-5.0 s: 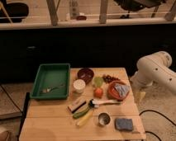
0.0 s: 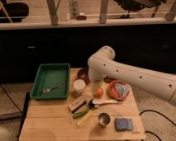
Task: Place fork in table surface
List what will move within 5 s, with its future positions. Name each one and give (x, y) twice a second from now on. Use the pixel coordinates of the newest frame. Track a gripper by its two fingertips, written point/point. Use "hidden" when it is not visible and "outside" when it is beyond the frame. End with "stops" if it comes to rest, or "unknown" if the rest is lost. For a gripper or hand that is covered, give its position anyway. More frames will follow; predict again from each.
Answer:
robot's right gripper: (95, 94)/(91, 75) (89, 92)/(86, 74) (82, 91)/(80, 73) (77, 90)/(74, 72) (72, 90)/(70, 72) (69, 89)/(68, 72) (66, 89)/(65, 72) (64, 89)/(63, 72) (62, 89)/(62, 73) (61, 90)/(61, 74) (60, 91)/(61, 76)

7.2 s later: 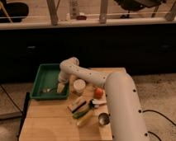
metal fork: (53, 89) (53, 89) (53, 89) (53, 89) (53, 89) (54, 89) (55, 89) (56, 89) (57, 90) (58, 90) (59, 91)
robot's right gripper: (58, 93)/(60, 79) (58, 93)/(61, 79) (55, 94)/(55, 80) (52, 96)/(51, 82) (52, 95)/(51, 86) (52, 90)/(52, 88) (52, 90)/(52, 89) (52, 90)/(52, 89) (49, 88)/(49, 87) (52, 89)/(51, 86) (52, 88)/(52, 87)

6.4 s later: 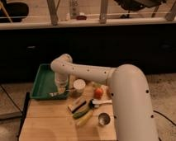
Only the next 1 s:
metal fork: (61, 92) (64, 94) (64, 95)
robot's right gripper: (59, 93)/(59, 92) (62, 96)/(62, 95) (63, 98)/(63, 96)

